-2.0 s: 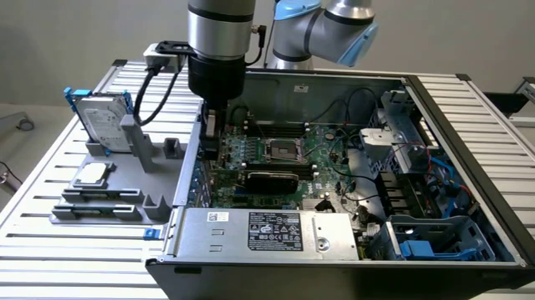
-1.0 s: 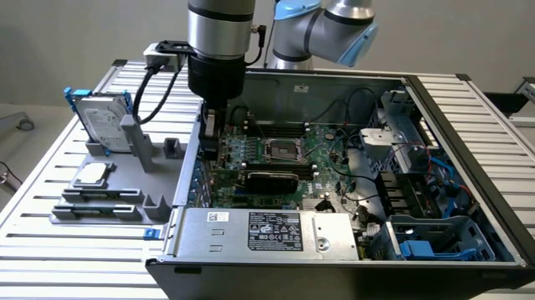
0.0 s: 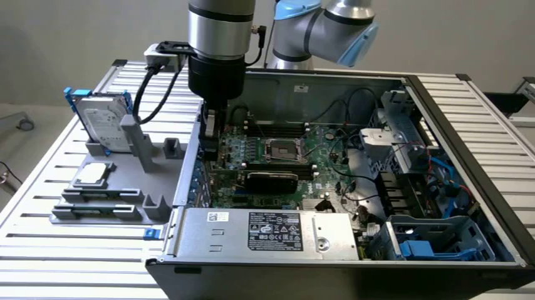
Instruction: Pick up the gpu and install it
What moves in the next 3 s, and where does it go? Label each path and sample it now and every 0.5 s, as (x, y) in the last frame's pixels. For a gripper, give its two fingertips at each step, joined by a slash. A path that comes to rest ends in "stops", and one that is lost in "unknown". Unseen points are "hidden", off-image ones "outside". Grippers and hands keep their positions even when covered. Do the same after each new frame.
gripper: (211, 158)/(211, 158) (211, 156)/(211, 156) (217, 152)/(217, 153) (231, 151)/(231, 151) (245, 147)/(245, 147) (257, 144)/(257, 144) (257, 144)/(257, 144)

